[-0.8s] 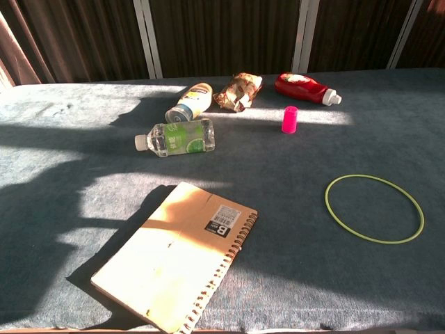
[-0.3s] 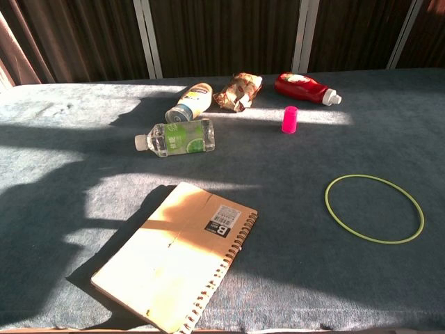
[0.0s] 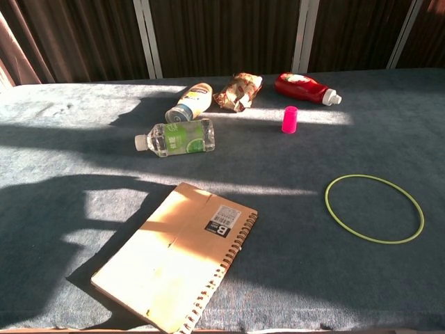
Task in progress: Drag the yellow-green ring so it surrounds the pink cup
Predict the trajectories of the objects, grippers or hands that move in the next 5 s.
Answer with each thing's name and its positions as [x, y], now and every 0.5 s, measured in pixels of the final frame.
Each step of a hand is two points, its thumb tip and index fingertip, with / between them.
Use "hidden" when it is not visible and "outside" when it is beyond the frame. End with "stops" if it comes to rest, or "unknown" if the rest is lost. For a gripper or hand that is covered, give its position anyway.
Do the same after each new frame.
yellow-green ring: [374, 209] [374, 209] [374, 209] [374, 209] [376, 206] [381, 203] [381, 191] [372, 137] [345, 95] [300, 94] [281, 106]
five-fingered robot hand: outside outside [436, 236]/[429, 220] [420, 239]/[415, 225] [413, 239]/[410, 230] [412, 236]/[410, 230] [414, 217]/[411, 211] [404, 157]/[402, 151] [368, 113]/[368, 107] [317, 109]/[317, 103] [294, 119]/[294, 114]

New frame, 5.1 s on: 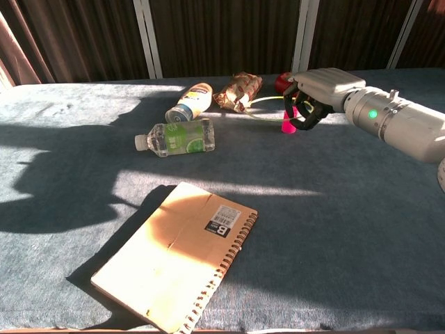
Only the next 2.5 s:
yellow-green ring: [279, 109] [278, 122] [277, 129] stops
five-fingered robot hand: [291, 121]/[291, 116] [291, 136]/[287, 124] [294, 142]/[274, 98] [321, 118]/[298, 53] [438, 102]/[411, 8] outside

